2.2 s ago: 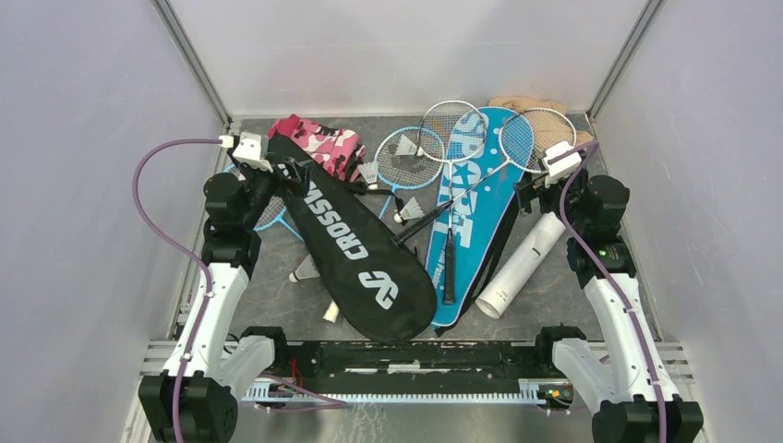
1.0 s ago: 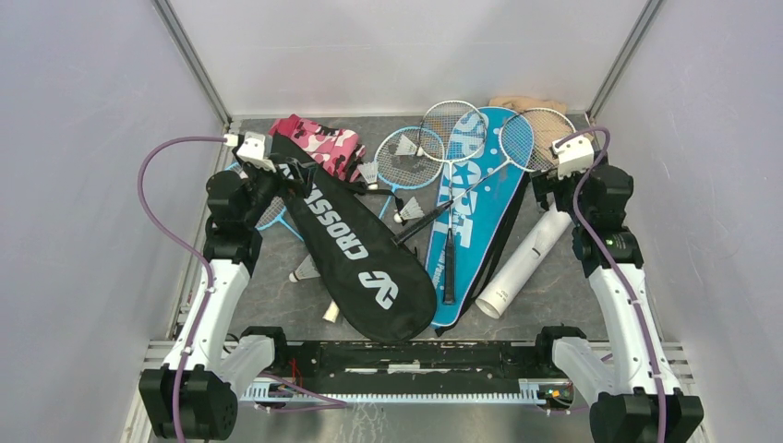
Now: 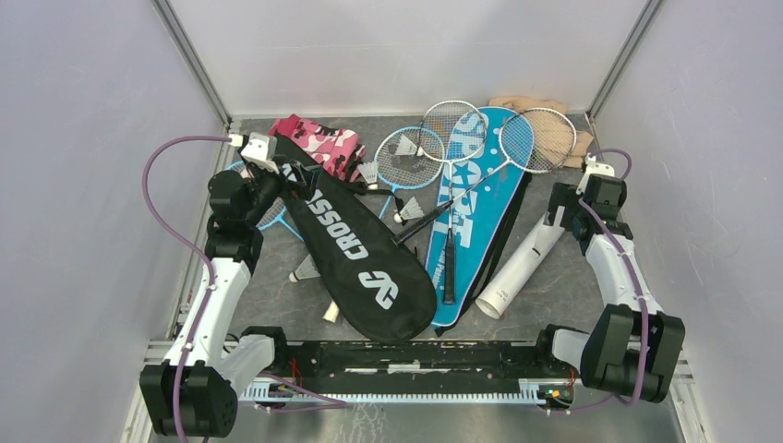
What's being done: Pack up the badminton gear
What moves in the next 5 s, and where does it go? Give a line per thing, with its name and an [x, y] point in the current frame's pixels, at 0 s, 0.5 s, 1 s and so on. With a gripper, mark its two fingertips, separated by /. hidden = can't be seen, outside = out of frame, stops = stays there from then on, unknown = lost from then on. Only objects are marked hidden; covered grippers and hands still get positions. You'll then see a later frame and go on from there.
white shuttlecock tube: [527, 258] [526, 257] [538, 245] [554, 228] [522, 195] [480, 211] [469, 230] [469, 234] [469, 235] [475, 238] [487, 235]
clear round tube lid: hidden hidden hidden [581, 154] [506, 120] [422, 170] [401, 206] [399, 210] [399, 214] [398, 226] [386, 238]
robot's left gripper: [288, 156]/[320, 165] [289, 157]/[321, 166] [291, 158]/[322, 167] [292, 159]/[323, 168] [306, 152]/[334, 165] [365, 172]/[383, 201] [392, 199]/[398, 229] [399, 218]/[401, 239] [404, 228]/[404, 231] [402, 243]/[402, 243] [388, 248]/[388, 248]
robot's right gripper: [552, 215]/[588, 222] [540, 223]/[573, 233] [538, 228]/[567, 239] [553, 199]/[576, 207] [509, 168]/[530, 159] [455, 210]/[461, 186] [446, 239]/[446, 213] [444, 243]/[444, 217] [444, 244]/[444, 218] [450, 249]/[447, 222] [463, 242]/[465, 216]

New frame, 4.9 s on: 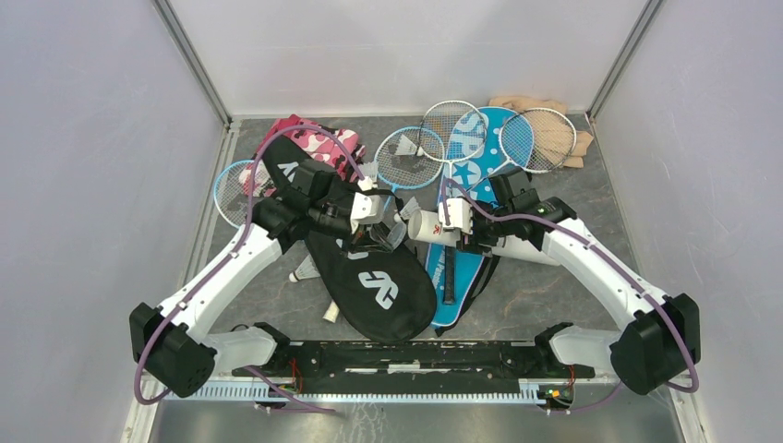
white shuttlecock tube: [485, 239] [494, 227] [499, 225] [501, 226] [501, 227] [501, 227] [498, 229] [495, 232] [494, 233] [490, 230] [481, 230]
clear round tube lid: [395, 235] [363, 246] hidden hidden hidden [354, 256] stops
white shuttlecock: [368, 174] [368, 174] [368, 174] [368, 174] [368, 174] [368, 174] [368, 174] [368, 174] [369, 176] [370, 170] [385, 178]
robot's left gripper: [393, 250]/[393, 250] [359, 259]/[359, 259] [350, 267]/[350, 267] [355, 264]/[355, 267] [365, 231]/[367, 249] [356, 157]/[365, 172] [360, 154]/[371, 170] [367, 165]/[375, 176] [371, 175]/[371, 175] [369, 161]/[369, 161] [382, 176]/[382, 176]
robot's right gripper: [461, 248]/[461, 221] [466, 225]/[474, 201] [469, 224]/[479, 201] [472, 222]/[483, 200] [472, 222]/[484, 200] [470, 221]/[482, 199] [465, 228]/[475, 205] [464, 230]/[473, 207] [464, 233]/[472, 211] [462, 230]/[469, 207] [452, 232]/[456, 209]

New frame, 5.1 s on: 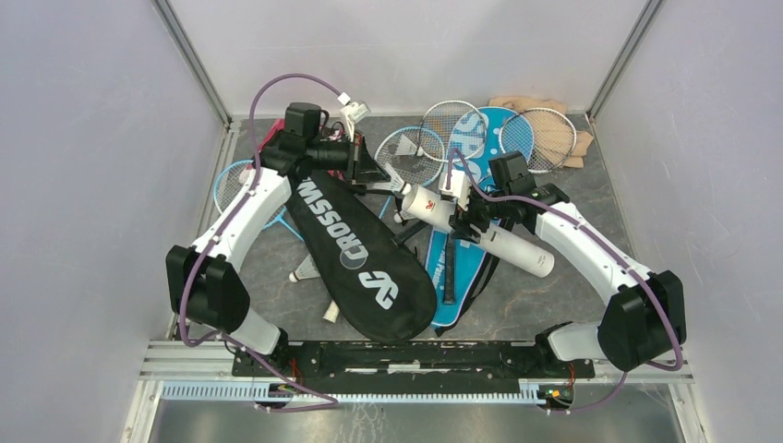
white shuttlecock tube: [477, 230] [477, 231] [476, 232] [479, 232] [485, 232] [492, 234] stops
white shuttlecock: [390, 181] [406, 193] hidden hidden hidden hidden hidden hidden hidden hidden hidden
white shuttlecock: [305, 270] [305, 270] [305, 270] [305, 270] [305, 270] [305, 270] [305, 270] [305, 270] [296, 277] [290, 279] [298, 256]
robot's left gripper: [391, 178]/[391, 178] [412, 200]/[412, 200] [418, 210]/[420, 216] [420, 213]/[424, 231] [385, 182]/[395, 209] [325, 222]/[335, 250] [307, 258]/[301, 288] [313, 259]/[305, 282] [305, 271]/[301, 280] [292, 282]/[291, 283] [297, 265]/[297, 265]
robot's right gripper: [450, 234]/[454, 210] [448, 235]/[451, 211] [447, 236]/[450, 212] [448, 233]/[452, 209] [458, 230]/[465, 207] [463, 233]/[472, 210] [464, 236]/[472, 214] stops

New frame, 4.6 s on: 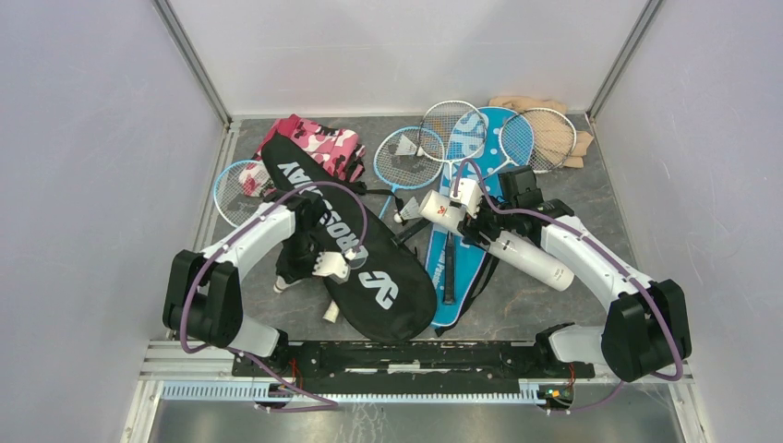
white shuttlecock tube: [497, 240] [493, 239] [483, 234] [476, 233] [475, 233] [475, 234] [475, 233] [475, 233] [477, 232] [489, 231] [507, 231]
white shuttlecock: [289, 279] [301, 248] [351, 204] [392, 186] hidden hidden hidden hidden hidden hidden hidden
robot's left gripper: [290, 283]/[290, 283] [304, 253]/[304, 253] [356, 204]/[356, 204] [394, 180]/[394, 180] [413, 197]/[414, 199] [414, 198]/[416, 205] [409, 200]/[412, 208] [419, 211]/[421, 221] [423, 213]/[426, 231] [404, 190]/[411, 211] [393, 173]/[406, 194]
robot's right gripper: [464, 239]/[471, 216] [461, 240]/[468, 217] [454, 236]/[459, 212] [448, 236]/[451, 213] [446, 236]/[449, 213] [446, 236]/[449, 212] [447, 237]/[448, 212] [445, 237]/[447, 212] [447, 235]/[450, 210] [457, 233]/[462, 210] [480, 221]/[492, 201]

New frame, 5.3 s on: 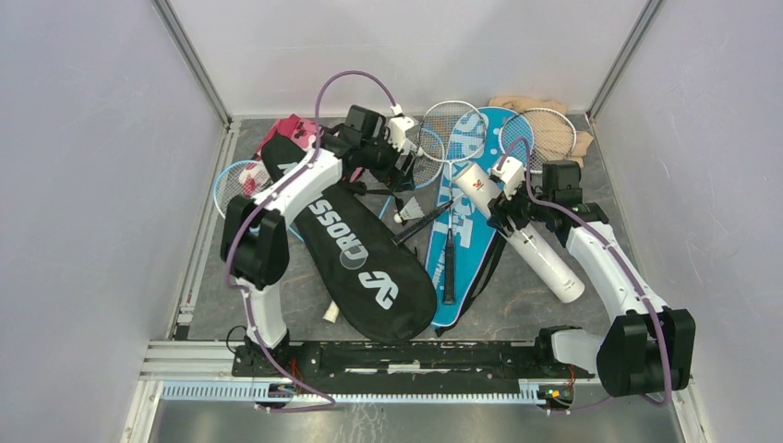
white shuttlecock tube: [519, 233] [519, 233] [520, 234] [520, 235] [514, 238] [501, 239] [493, 239] [492, 239] [491, 242] [495, 244] [499, 243]
white shuttlecock: [409, 147] [408, 148] [408, 149] [407, 150] [393, 147] [393, 182] [405, 211] [417, 213] hidden hidden hidden
robot's left gripper: [397, 170]/[414, 187] [396, 141]/[414, 149] [402, 147]/[413, 151] [412, 150]/[412, 150] [394, 147]/[394, 147] [386, 193]/[386, 193] [404, 212]/[404, 212] [426, 227]/[427, 233] [435, 234]/[434, 248] [430, 229]/[429, 254] [409, 207]/[412, 236]
robot's right gripper: [488, 220]/[502, 202] [490, 220]/[504, 202] [490, 221]/[504, 203] [489, 222]/[503, 204] [481, 233]/[490, 213] [470, 242]/[473, 219] [464, 246]/[464, 222] [460, 246]/[461, 222] [459, 248]/[461, 224] [461, 247]/[465, 224] [470, 241]/[475, 217]

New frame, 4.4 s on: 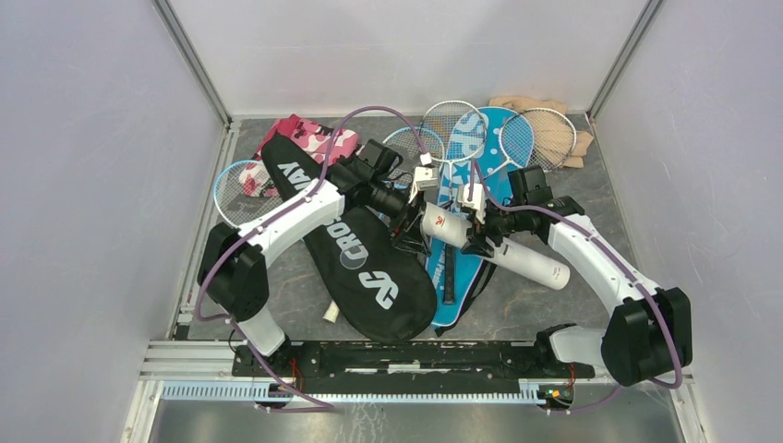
white shuttlecock tube: [494, 245] [498, 243] [502, 242] [505, 242] [508, 245] [508, 245] [510, 248] [515, 254] stops
robot's left gripper: [433, 232]/[432, 254] [415, 215]/[416, 243] [408, 191]/[412, 222] [439, 208]/[436, 233] [448, 218]/[443, 244] [431, 192]/[429, 221] [421, 167]/[421, 196] [421, 188]/[412, 211] [418, 205]/[408, 221] [405, 210]/[404, 211] [404, 210]/[404, 210]
robot's right gripper: [461, 249]/[464, 225] [466, 242]/[471, 218] [478, 239]/[485, 216] [475, 242]/[482, 220] [475, 244]/[482, 221] [477, 243]/[484, 221] [480, 248]/[487, 225] [483, 254]/[490, 231] [485, 261]/[492, 238] stops

